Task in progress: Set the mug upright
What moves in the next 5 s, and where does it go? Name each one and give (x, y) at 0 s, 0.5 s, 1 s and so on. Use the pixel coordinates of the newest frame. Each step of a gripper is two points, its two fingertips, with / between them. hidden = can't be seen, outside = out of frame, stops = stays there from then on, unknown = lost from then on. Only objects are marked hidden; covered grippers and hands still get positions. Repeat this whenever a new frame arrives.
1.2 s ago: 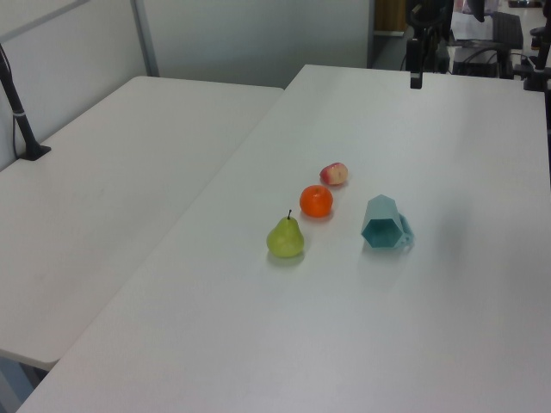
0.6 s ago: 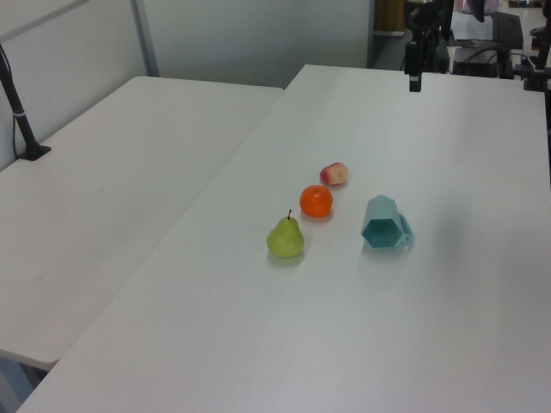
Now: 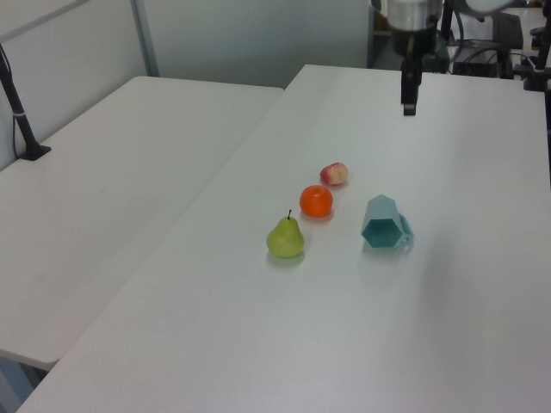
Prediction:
teal hexagonal mug: (385, 223) (385, 223) hidden hidden hidden (387, 205) (382, 200) (379, 212) (380, 217) stops
gripper: (414, 85)/(409, 113) (399, 129)/(396, 170) (386, 186)/(382, 230) (382, 203)/(379, 236) (386, 203)/(385, 214) (389, 183)/(389, 187) (391, 180)/(390, 184) (373, 200)/(373, 203) (376, 202)/(377, 205) (373, 184)/(379, 203) (388, 117)/(380, 139)

